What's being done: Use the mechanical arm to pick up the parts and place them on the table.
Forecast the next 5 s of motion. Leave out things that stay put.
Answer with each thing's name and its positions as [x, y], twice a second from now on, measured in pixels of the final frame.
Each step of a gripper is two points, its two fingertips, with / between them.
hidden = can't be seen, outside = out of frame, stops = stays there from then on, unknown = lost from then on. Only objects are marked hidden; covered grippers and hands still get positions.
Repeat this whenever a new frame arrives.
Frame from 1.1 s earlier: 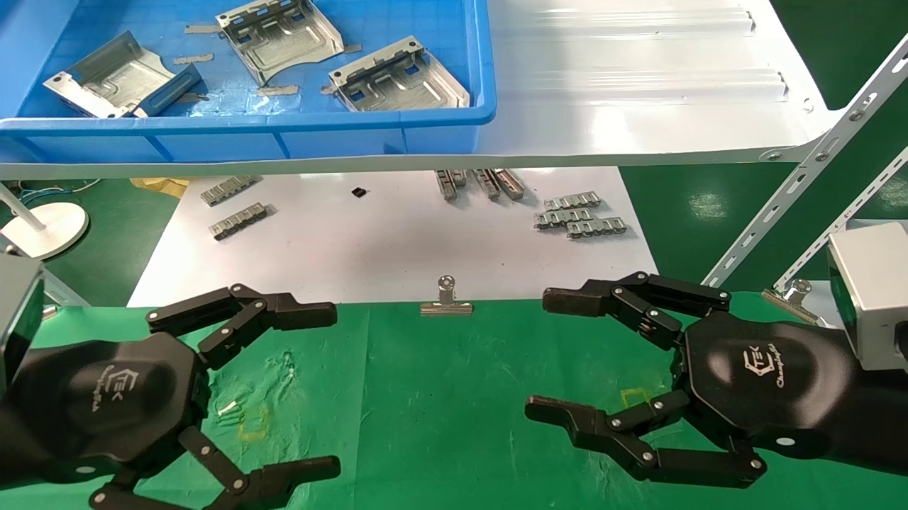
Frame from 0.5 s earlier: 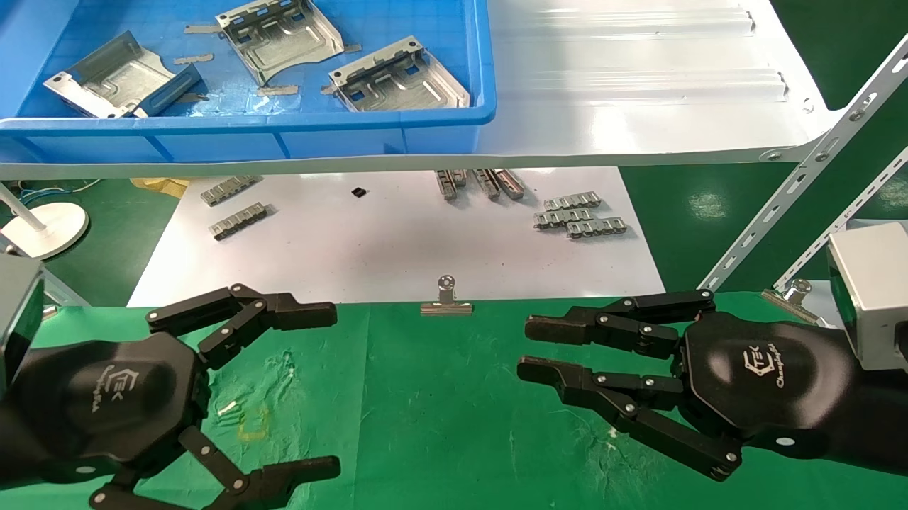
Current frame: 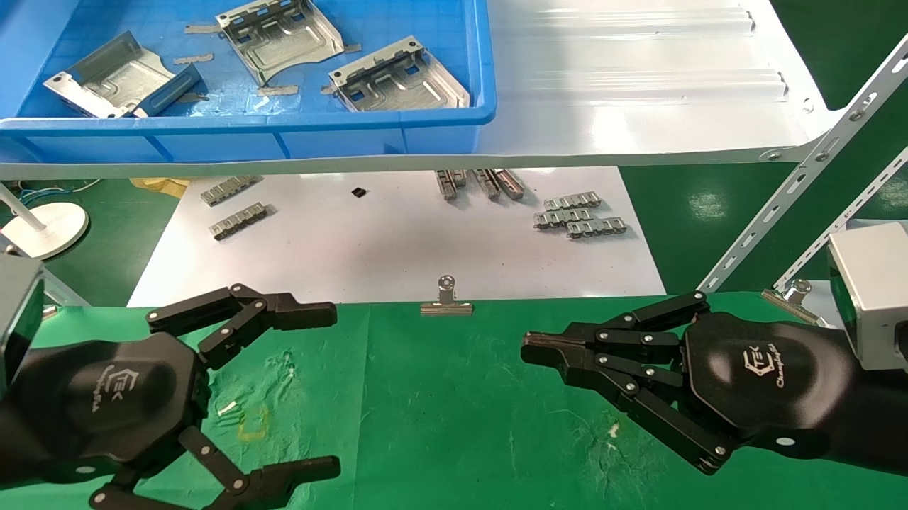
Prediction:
stamped metal bracket: [279, 37] [279, 37] [279, 37] [279, 37] [285, 37] [300, 33] [317, 27] [299, 109] [258, 249] [218, 390] [230, 428]
robot's left gripper: [328, 427]/[324, 307] [299, 115]/[261, 45] outside [282, 20]/outside [275, 24]/outside [268, 8]/outside outside outside [257, 167]/[255, 152] [222, 359]/[223, 347] [228, 370]/[228, 359]
robot's right gripper: [523, 348]/[525, 337] [524, 346]/[524, 339] [524, 346]/[524, 339] [523, 349]/[525, 336] [525, 370]/[530, 318] [535, 402]/[545, 296] [545, 420]/[555, 286] stops

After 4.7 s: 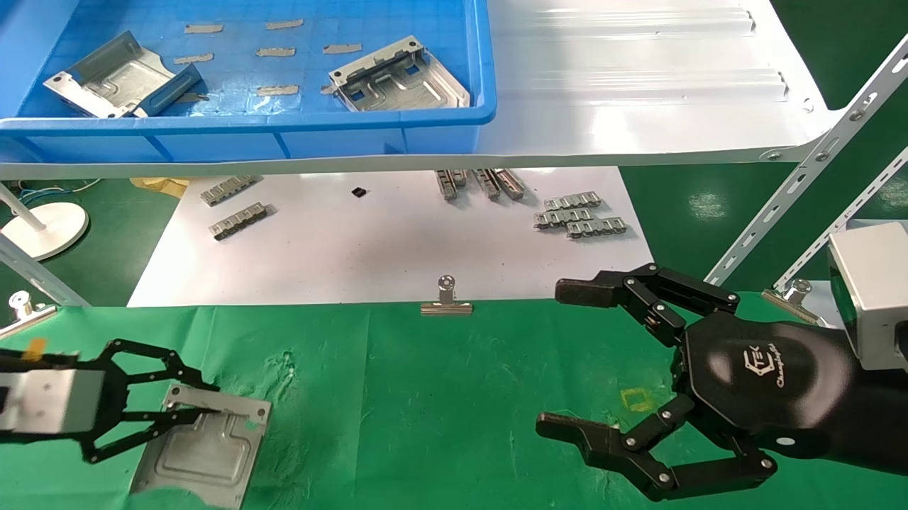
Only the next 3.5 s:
stamped metal bracket: [201, 446] [250, 415] [261, 414] stops
robot's left gripper: [219, 373]/[220, 362] [234, 369]/[234, 355] [246, 369]/[244, 336] [249, 375]/[242, 316] [273, 379]/[265, 305] [300, 381]/[291, 300] [319, 397]/[311, 302] [331, 439]/[327, 321]

